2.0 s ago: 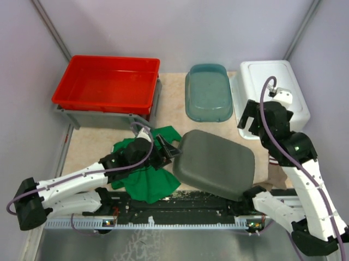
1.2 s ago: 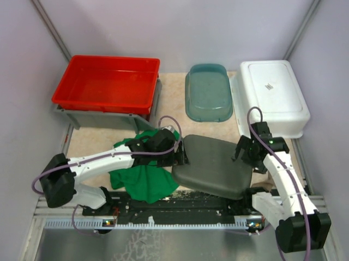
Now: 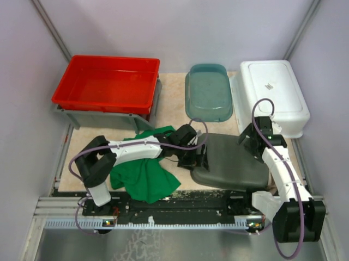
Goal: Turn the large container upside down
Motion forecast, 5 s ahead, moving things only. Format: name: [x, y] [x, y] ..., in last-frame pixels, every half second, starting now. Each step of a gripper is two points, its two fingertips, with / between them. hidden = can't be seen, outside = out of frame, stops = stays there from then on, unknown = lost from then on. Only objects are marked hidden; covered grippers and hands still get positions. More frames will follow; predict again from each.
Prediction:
dark gray tub: [230, 162] [239, 164] [251, 165] [261, 165] stops
red plastic crate: [107, 84] [107, 84] [107, 84] [107, 84] [107, 84] [107, 84] [106, 83] [111, 79] [162, 64] [194, 82] [189, 103]
robot's left gripper: [194, 170]/[209, 171] [206, 167]/[220, 168] [219, 172]/[233, 172] [225, 162]/[238, 164] [184, 114]/[201, 118] [144, 88]/[164, 89] [149, 97]/[155, 98] [148, 88]/[151, 89] [147, 64]/[150, 65] [168, 65]/[170, 66] [167, 74]/[168, 74]
robot's right gripper: [240, 144]/[256, 157] [247, 136]/[264, 149] [251, 124]/[269, 138] [253, 126]/[272, 139] [257, 116]/[276, 130] [248, 116]/[265, 129] [248, 118]/[266, 130] [245, 118]/[262, 130] [242, 113]/[258, 125] [245, 105]/[263, 115] [269, 93]/[292, 102]

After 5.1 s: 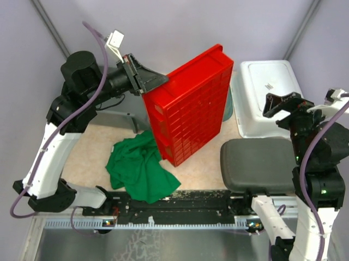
dark gray tub: [261, 165] [261, 165] [263, 165] [268, 165] stops
red plastic crate: [188, 105] [188, 125] [184, 134] [188, 140] [190, 146] [193, 151] stops
robot's left gripper: [167, 78]/[168, 78] [169, 89]/[170, 88] [163, 92]/[164, 90] [164, 93]/[164, 92] [156, 95]/[161, 90] [137, 80]/[150, 75] [138, 96]/[153, 94] [134, 101]/[151, 97] [126, 85]/[141, 76] [134, 78]/[145, 66] [142, 79]/[147, 74]
robot's right gripper: [270, 93]/[294, 102] [256, 91]/[279, 96] [252, 99]/[274, 105] [241, 112]/[261, 118] [236, 121]/[255, 127] [233, 124]/[252, 130] [222, 128]/[238, 135] [216, 138]/[232, 144] [217, 138]/[233, 145] [218, 142]/[234, 148] [218, 141]/[234, 148]

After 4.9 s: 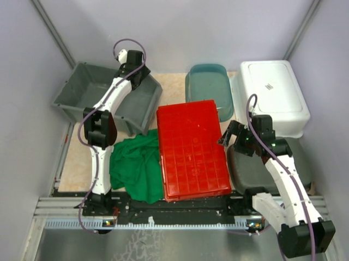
large gray crate: [108, 99] [107, 101] [110, 102] [111, 102] [111, 101] [117, 97] [148, 91] [144, 90] [141, 90] stops
robot's left gripper: [141, 77]/[147, 72] [142, 86]/[148, 83] [144, 96]/[150, 95] [132, 111]/[149, 109] [134, 97]/[147, 93] [142, 94]/[144, 94] [147, 85]/[148, 84] [131, 86]/[128, 77] [110, 83]/[116, 71] [106, 73]/[125, 69] [114, 80]/[118, 79]

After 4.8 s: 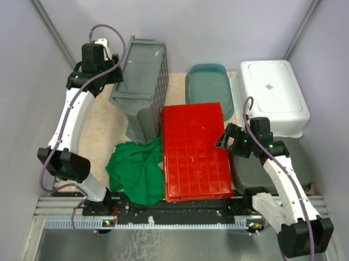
large gray crate: [141, 90] [139, 89] [125, 89] [111, 97] [105, 105] stops
robot's left gripper: [108, 77]/[122, 75] [116, 79]/[116, 79] [89, 87]/[89, 87] [75, 110]/[79, 107] [80, 92]/[95, 85] [145, 108]/[161, 106] [163, 129]/[179, 128] [171, 145]/[186, 142] [171, 140]/[186, 138] [162, 140]/[178, 135] [160, 145]/[175, 140]
robot's right gripper: [215, 145]/[231, 151] [215, 144]/[231, 151] [214, 145]/[230, 152] [213, 144]/[229, 151] [216, 135]/[232, 141] [219, 133]/[236, 138] [217, 139]/[233, 144] [211, 134]/[226, 140] [211, 132]/[226, 138] [215, 136]/[230, 142] [207, 137]/[217, 142]

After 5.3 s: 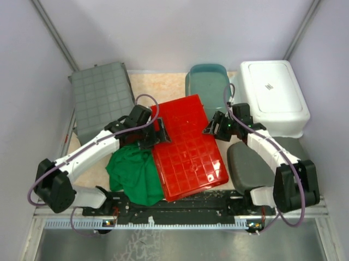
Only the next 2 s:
red plastic crate: [187, 148] [179, 145] [176, 144] stops
large gray crate: [105, 105] [99, 106] stops
robot's left gripper: [156, 147]/[172, 141] [154, 149]/[170, 143] [154, 137]/[171, 131] [149, 110]/[167, 108] [147, 107]/[166, 105]
robot's right gripper: [202, 132]/[212, 136] [191, 123]/[200, 128] [195, 112]/[211, 116] [255, 100]/[278, 111] [268, 113]/[292, 125]

